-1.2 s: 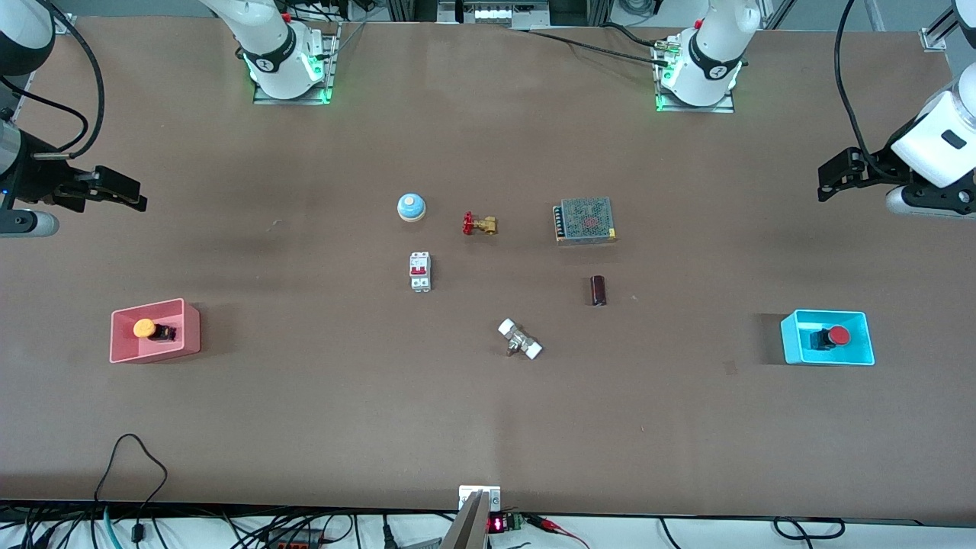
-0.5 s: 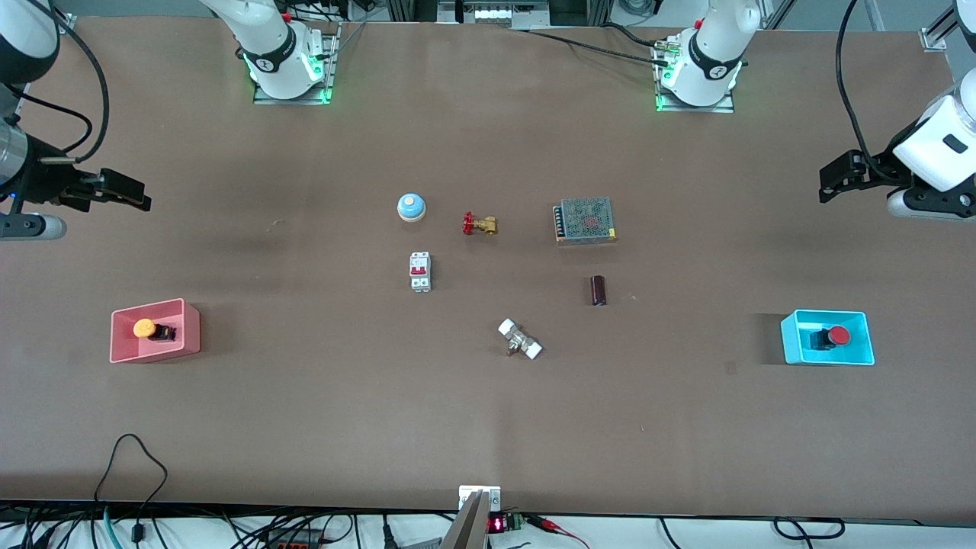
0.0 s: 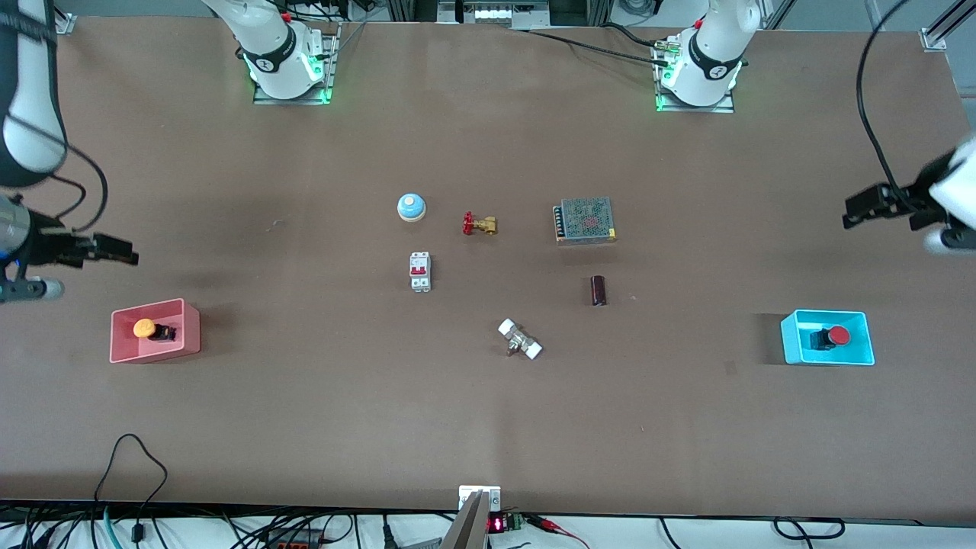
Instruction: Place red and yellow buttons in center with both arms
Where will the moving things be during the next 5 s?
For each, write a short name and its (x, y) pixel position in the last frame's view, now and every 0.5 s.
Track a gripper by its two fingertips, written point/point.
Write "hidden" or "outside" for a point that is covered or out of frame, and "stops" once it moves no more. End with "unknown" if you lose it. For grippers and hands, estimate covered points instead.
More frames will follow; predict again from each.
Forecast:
yellow push button: (152, 329) (152, 329) (152, 329) (152, 329) (152, 329) (152, 329) (152, 329) (152, 330) (168, 324) (219, 305) (270, 285)
robot's left gripper: (846, 223)/(908, 225) (841, 290)/(895, 291) (830, 335)/(877, 340) (811, 342)/(854, 345) (810, 339)/(839, 342) (823, 345)/(839, 347) (821, 326)/(838, 327) (725, 315)/(741, 315) (686, 306)/(701, 306) (682, 305)/(710, 305) (692, 310)/(734, 310)
robot's right gripper: (84, 263)/(134, 260) (98, 312)/(146, 304) (106, 333)/(153, 322) (115, 336)/(160, 325) (119, 338)/(163, 328) (126, 336)/(168, 326) (141, 333)/(167, 326) (146, 332)/(164, 327) (135, 326)/(155, 321) (154, 279)/(175, 275) (261, 280)/(280, 279)

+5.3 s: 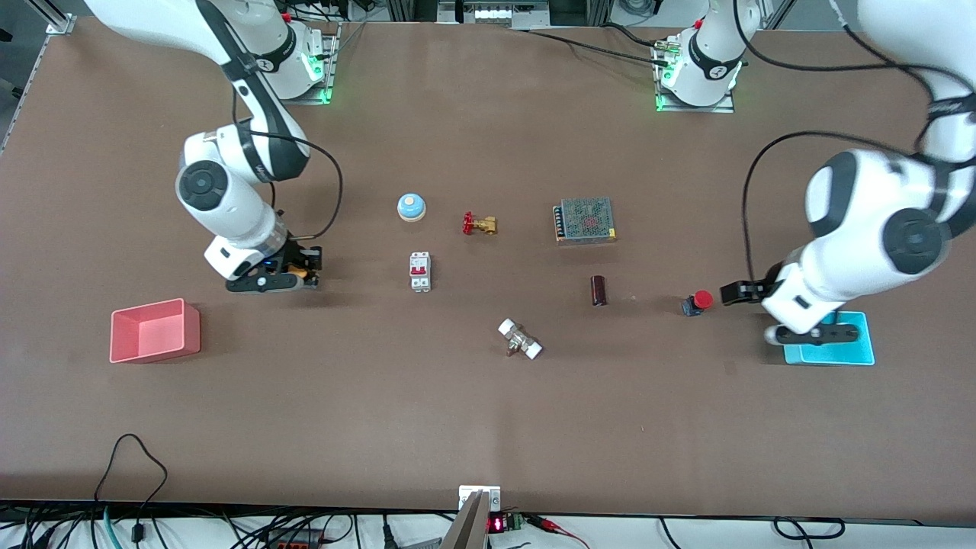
robot's left gripper: (727, 300)/(774, 298) (778, 283)/(834, 286) (805, 256)/(867, 259) (791, 225)/(852, 229) (802, 218)/(864, 224) (821, 220)/(884, 228) (838, 204)/(902, 210) (837, 187)/(898, 192) stops
robot's right gripper: (294, 275)/(313, 274) (308, 277)/(326, 276) (304, 278)/(330, 276) (271, 285)/(315, 283) (154, 235)/(208, 238) (51, 205)/(112, 206) (72, 202)/(132, 202) (94, 201)/(152, 201) (98, 195)/(157, 193) stops

